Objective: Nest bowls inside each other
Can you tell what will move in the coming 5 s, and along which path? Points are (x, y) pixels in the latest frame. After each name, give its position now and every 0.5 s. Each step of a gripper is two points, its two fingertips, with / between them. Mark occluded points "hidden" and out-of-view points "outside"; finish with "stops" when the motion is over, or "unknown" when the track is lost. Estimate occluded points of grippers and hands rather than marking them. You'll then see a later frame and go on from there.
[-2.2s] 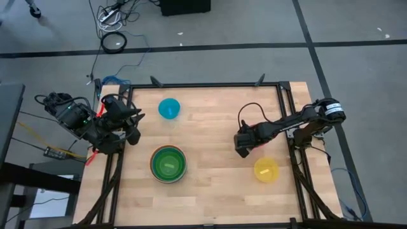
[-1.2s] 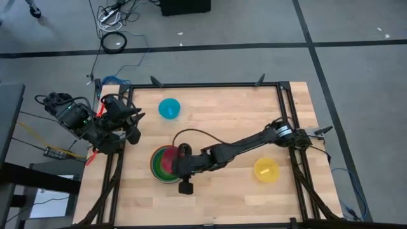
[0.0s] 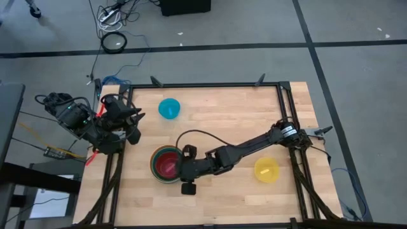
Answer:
yellow bowl: (266, 170) (266, 170) (266, 170) (266, 170) (266, 170) hidden (194, 149) (171, 160) (169, 164) stops
robot's left gripper: (142, 109)/(145, 114) (142, 110)/(145, 114) (142, 111)/(145, 115) (143, 112)/(146, 116) (143, 112)/(146, 116) (144, 112)/(147, 116) (143, 110)/(147, 114) (144, 111)/(147, 115) (144, 111)/(147, 115) (151, 113)/(154, 118) (171, 113)/(172, 117)
robot's right gripper: (174, 174)/(175, 167) (176, 172)/(177, 167) (231, 152)/(233, 147) (255, 174)/(258, 170) (255, 178)/(258, 175) (245, 178)/(245, 178) (193, 163)/(193, 163) (173, 174)/(173, 174) (173, 175)/(173, 169) (209, 146)/(211, 140) (236, 146)/(239, 140)

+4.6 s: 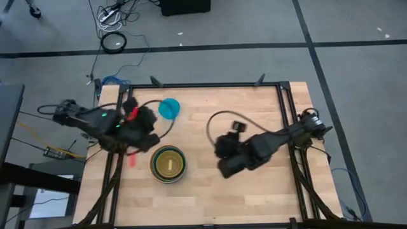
blue bowl: (169, 109) (169, 109) (169, 109) (169, 109) (169, 109) (169, 109) (169, 109) (169, 109) (170, 115) (171, 126) (173, 137)
robot's left gripper: (153, 114)/(156, 118) (169, 110)/(170, 114) (167, 112)/(166, 116) (166, 113)/(165, 116) (165, 108)/(164, 112) (158, 117)/(157, 122) (157, 115)/(156, 120) (165, 112)/(164, 117) (168, 113)/(167, 118) (166, 110)/(166, 110) (170, 142)/(170, 142)
robot's right gripper: (220, 143)/(221, 137) (237, 146)/(241, 141) (244, 152)/(247, 148) (237, 157)/(241, 152) (234, 156)/(237, 151) (233, 155)/(236, 150) (230, 152)/(233, 147) stops

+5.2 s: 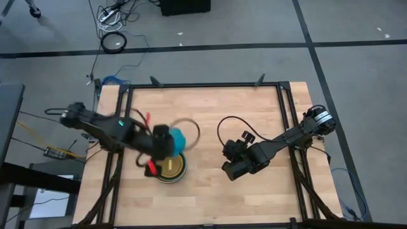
blue bowl: (174, 141) (171, 154) (170, 160) (170, 161) (170, 162) (177, 146) (185, 133) stops
green and orange bowl stack: (169, 164) (169, 164) (169, 164) (169, 164) (169, 164) (177, 147) (185, 133) stops
robot's left gripper: (170, 155)/(170, 155) (169, 171)/(169, 171) (167, 171)/(167, 176) (149, 200)/(148, 204) (159, 198)/(158, 202) (167, 167)/(167, 171) (177, 147)/(178, 151) (178, 125)/(178, 131) (181, 79)/(182, 85) (119, 70)/(119, 76) (90, 83)/(90, 88)
robot's right gripper: (228, 150)/(231, 146) (228, 151)/(231, 147) (227, 152)/(230, 147) (227, 152)/(230, 148) (226, 154)/(229, 149) (226, 154)/(229, 149) (225, 153)/(228, 148) (195, 154)/(195, 148) (206, 111)/(202, 103) (269, 101)/(264, 93) (285, 101)/(281, 93)

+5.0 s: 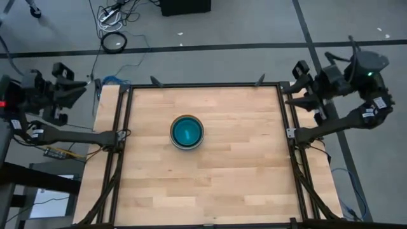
robot's left gripper: (90, 83)/(90, 88) (104, 103)/(103, 107) (111, 108)/(110, 113) (139, 120)/(139, 124) (158, 132)/(157, 135) stops
robot's right gripper: (285, 101)/(281, 93) (285, 116)/(282, 109) (288, 121)/(285, 114) (263, 131)/(261, 126) (259, 134)/(258, 128) (257, 139)/(255, 134) stops

